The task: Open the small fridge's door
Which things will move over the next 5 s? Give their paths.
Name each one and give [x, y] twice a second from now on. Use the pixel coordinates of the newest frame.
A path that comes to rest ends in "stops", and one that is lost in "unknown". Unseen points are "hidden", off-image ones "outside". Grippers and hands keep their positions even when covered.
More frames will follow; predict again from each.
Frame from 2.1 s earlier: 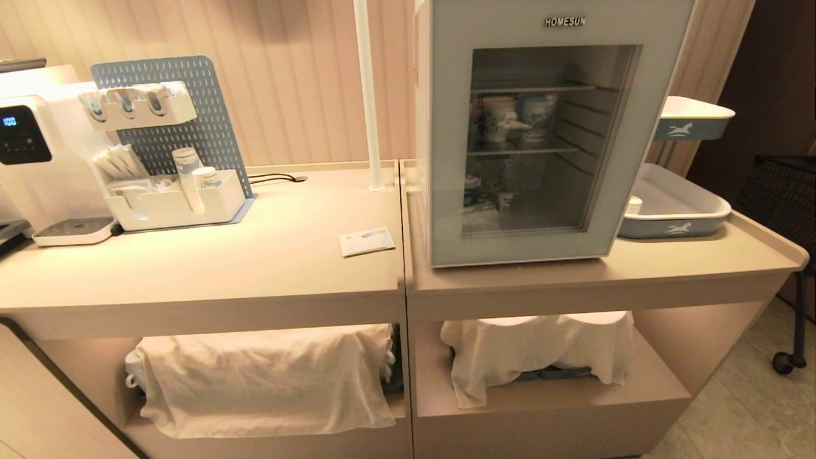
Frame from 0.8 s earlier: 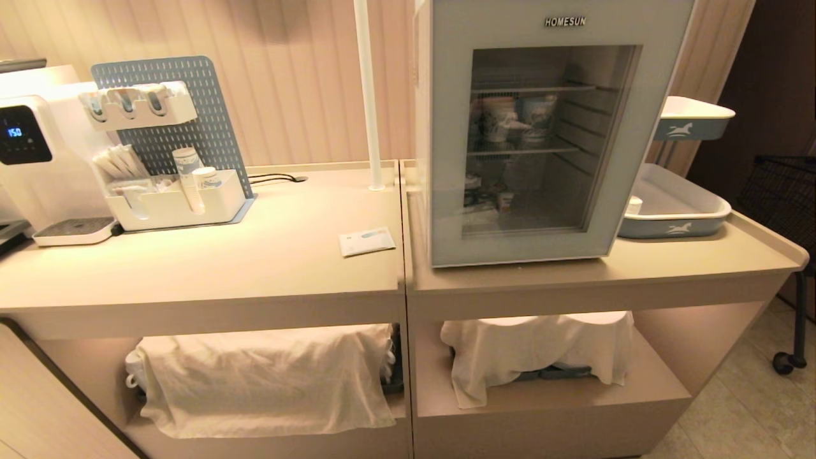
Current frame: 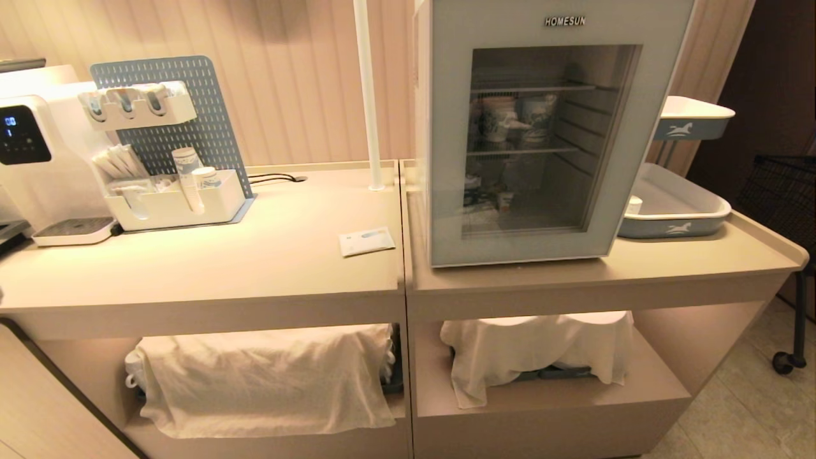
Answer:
robot's left gripper: outside [43, 212] [156, 234] [227, 227] [279, 207] [349, 191] [386, 207] [398, 214] [401, 193] [418, 193] [415, 194]

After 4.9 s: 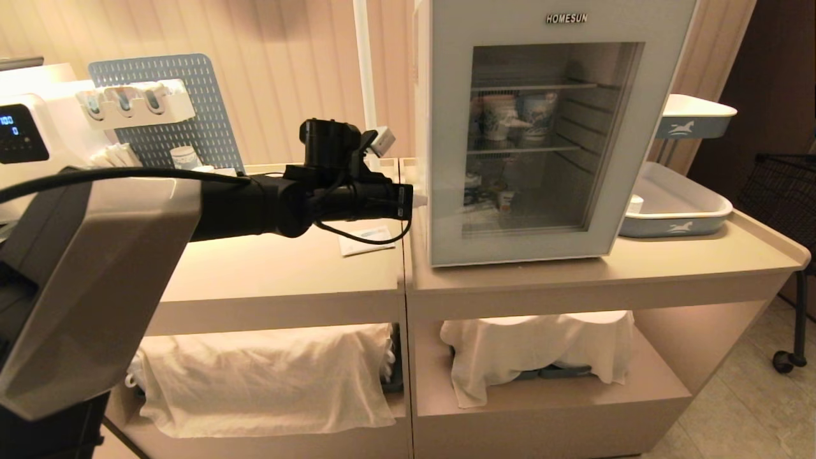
robot's left gripper: [415, 193] [416, 194] [413, 185] [409, 162] [415, 163] [429, 176] [435, 185] [436, 175] [445, 159] [459, 158] [457, 164]

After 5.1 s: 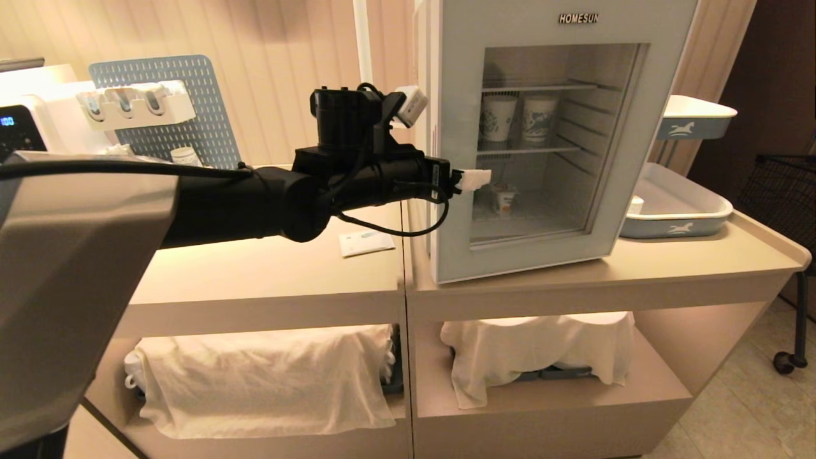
robot's left gripper: [457, 165] [452, 173] [461, 174] [442, 174] [450, 169] [448, 175] [432, 191] [427, 183] [439, 166] [453, 169] [469, 184]

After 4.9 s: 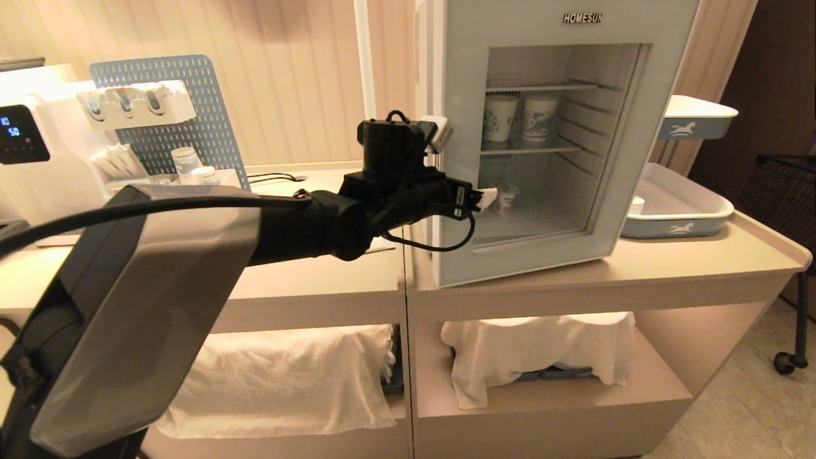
mini fridge glass door: [555, 134] [559, 137] [566, 142] [575, 148] [580, 152] [587, 156] stops
robot's left gripper: [466, 182] [486, 186] [507, 175] [511, 172] [507, 173] [521, 178] [519, 191] [384, 238] [269, 253] [213, 266] [208, 283]

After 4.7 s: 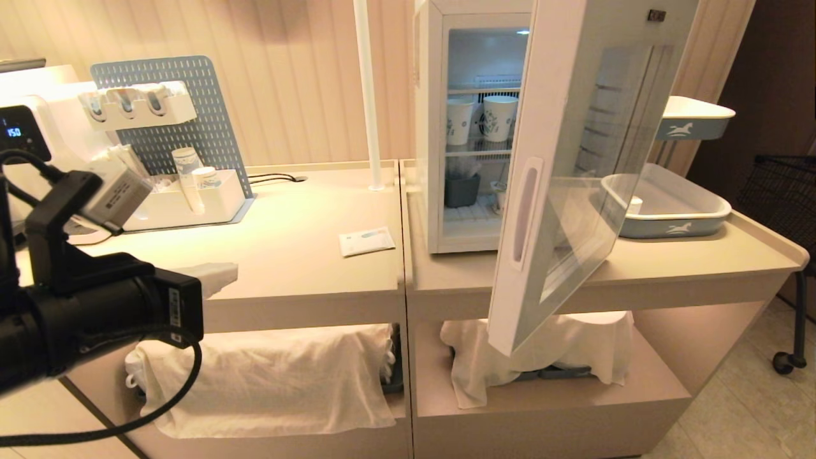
robot's left gripper: [212, 267] [189, 310] [147, 354] [135, 361] [120, 367] [98, 407] outside outside outside [40, 373] [133, 212]

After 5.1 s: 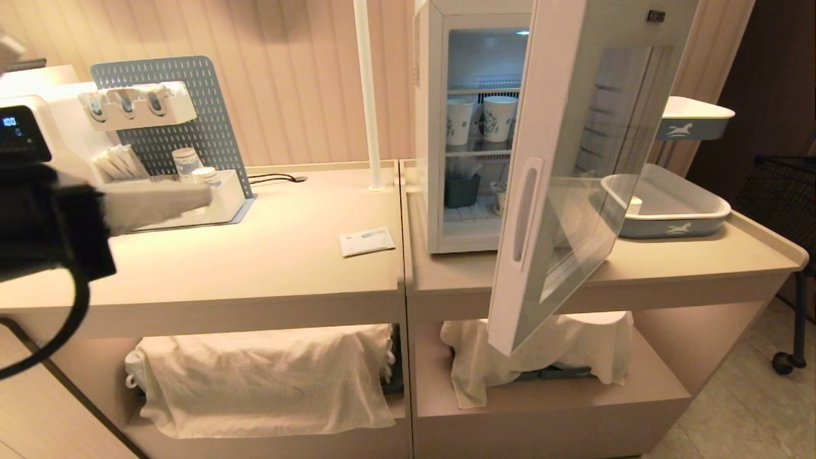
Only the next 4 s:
robot's left gripper: [175, 186] [300, 125] [365, 130] [377, 158] [265, 253] outside outside outside outside

